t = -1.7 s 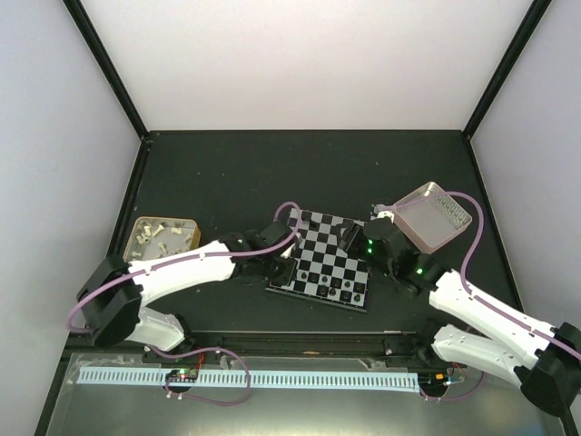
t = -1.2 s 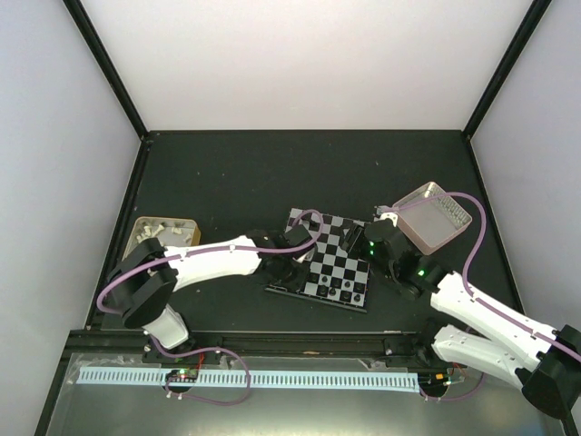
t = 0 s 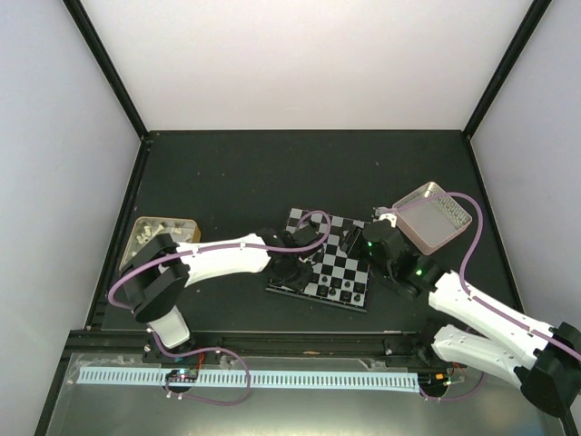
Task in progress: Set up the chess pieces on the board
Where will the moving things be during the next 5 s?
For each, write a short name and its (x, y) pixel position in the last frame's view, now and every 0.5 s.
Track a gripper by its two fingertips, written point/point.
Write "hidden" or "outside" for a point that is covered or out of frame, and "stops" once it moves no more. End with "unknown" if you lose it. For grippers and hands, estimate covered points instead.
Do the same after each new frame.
left gripper: (304, 285)/(310, 278) (299, 276)/(304, 266) (294, 267)/(298, 255) (290, 257)/(294, 244) (294, 249)/(299, 238) (289, 247)/(292, 239) (279, 248)/(282, 242) (283, 246)/(284, 240) (290, 244)/(291, 238) stops
right gripper: (340, 247)/(347, 228) (332, 248)/(336, 231) (323, 248)/(326, 233) (316, 249)/(318, 235) (319, 249)/(321, 234) (315, 249)/(316, 236) (305, 251)/(305, 241) (296, 252)/(296, 244) (292, 252)/(292, 245) (290, 250)/(290, 243) (287, 243)/(287, 237)

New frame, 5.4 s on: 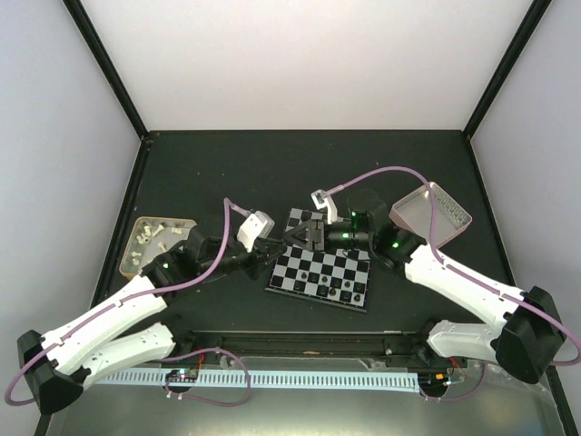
black chess piece: (286, 239) (292, 235) (298, 232) hidden hidden hidden hidden hidden hidden hidden hidden
left gripper: (286, 248)/(287, 241) (285, 248)/(286, 240) (281, 248)/(281, 240) (258, 250)/(260, 240) (236, 253)/(240, 241) (227, 254)/(232, 242) stops
right gripper: (284, 239)/(284, 234) (292, 236)/(292, 231) (299, 236)/(300, 230) (308, 247)/(309, 241) (317, 258)/(318, 252) (313, 267)/(312, 260) (294, 280)/(293, 274) (285, 287)/(284, 280) (284, 288)/(284, 281) (284, 289)/(284, 280) (286, 285)/(286, 273)

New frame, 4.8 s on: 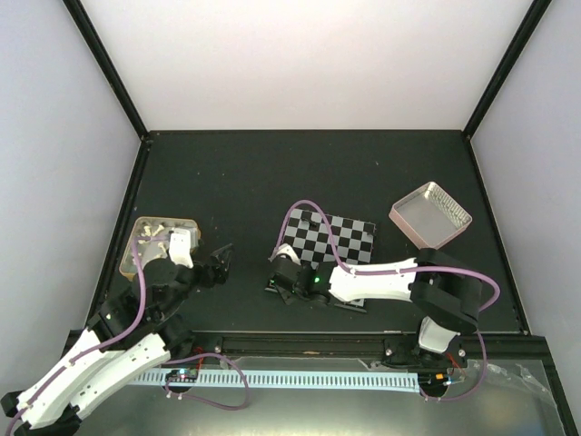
tall black chess piece: (310, 223) hidden hidden (310, 223) (310, 223) (310, 223) (310, 224) (304, 228) (294, 233) (290, 237) (290, 239)
left gripper: (230, 256)/(233, 243) (233, 258)/(237, 245) (249, 261)/(252, 248) (270, 264)/(271, 251) (272, 263)/(273, 250) (273, 261)/(274, 249) (275, 259)/(277, 248) (281, 258)/(283, 246) (289, 257)/(292, 244) (294, 256)/(295, 243) (296, 252)/(296, 242)
right gripper: (284, 291)/(284, 279) (290, 273)/(289, 262) (303, 254)/(301, 243) (316, 239)/(315, 228) (313, 235)/(309, 225) (309, 230)/(304, 222) (308, 228)/(303, 222) (303, 231)/(301, 226) (293, 236)/(293, 230) (289, 239)/(289, 234) (289, 241)/(289, 236)

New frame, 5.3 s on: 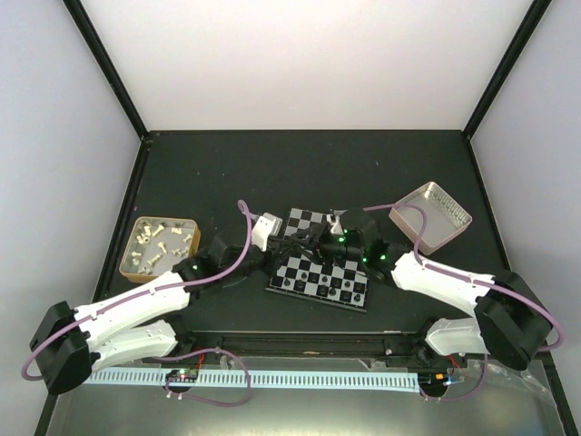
tall black chess piece: (290, 240) (292, 243) (294, 247) (295, 245) (296, 245) (299, 248) (307, 266) hidden hidden (310, 288) (310, 288)
left gripper: (297, 250)/(297, 242) (297, 250)/(297, 245) (297, 254)/(297, 249) (300, 254)/(300, 248) (300, 252)/(300, 246) (300, 252)/(300, 246) (307, 276)/(310, 270) (310, 289)/(314, 284) stops
right gripper: (289, 242)/(289, 236) (291, 247)/(290, 238) (293, 250)/(293, 242) (295, 251)/(294, 241) (297, 251)/(296, 239) (321, 241)/(319, 226) (347, 240)/(344, 224) (355, 244)/(356, 227) (358, 245)/(360, 228) stops

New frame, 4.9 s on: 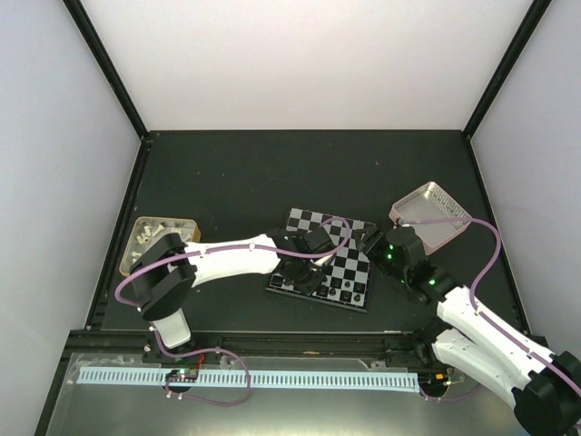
left gripper: (308, 291)/(315, 285) (307, 290)/(316, 284) (302, 282)/(311, 273) (263, 255)/(269, 238) (240, 246)/(245, 230) (242, 248)/(247, 232) (244, 249)/(249, 234) stops
right gripper: (358, 248)/(361, 230) (357, 249)/(361, 231) (357, 251)/(361, 233) (364, 246)/(366, 228) (364, 242)/(364, 229) (362, 241)/(362, 228) (358, 239)/(359, 227) (358, 235)/(359, 224) (356, 232)/(358, 221) (354, 238)/(356, 229) (354, 241)/(355, 234)

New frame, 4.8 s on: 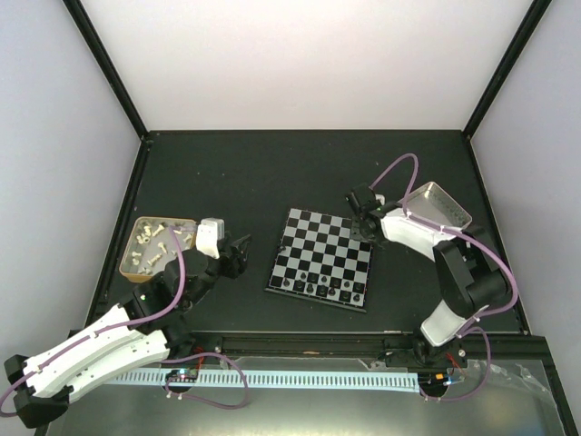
left gripper: (247, 250)/(251, 234) (248, 250)/(252, 234) (251, 251)/(255, 235) (275, 260)/(280, 244) (286, 248)/(292, 239) (304, 259)/(306, 253) (307, 261)/(307, 256) (308, 261)/(308, 256) (294, 267)/(295, 262) (277, 274)/(279, 269) (275, 280)/(279, 275)
right gripper: (354, 240)/(355, 233) (355, 244)/(355, 238) (355, 245)/(355, 239) (340, 236)/(340, 230) (309, 253)/(309, 248) (306, 263)/(305, 259) (305, 266)/(304, 261) (304, 267)/(308, 253) (313, 261)/(314, 245) (325, 254)/(318, 241) (325, 255)/(318, 241)

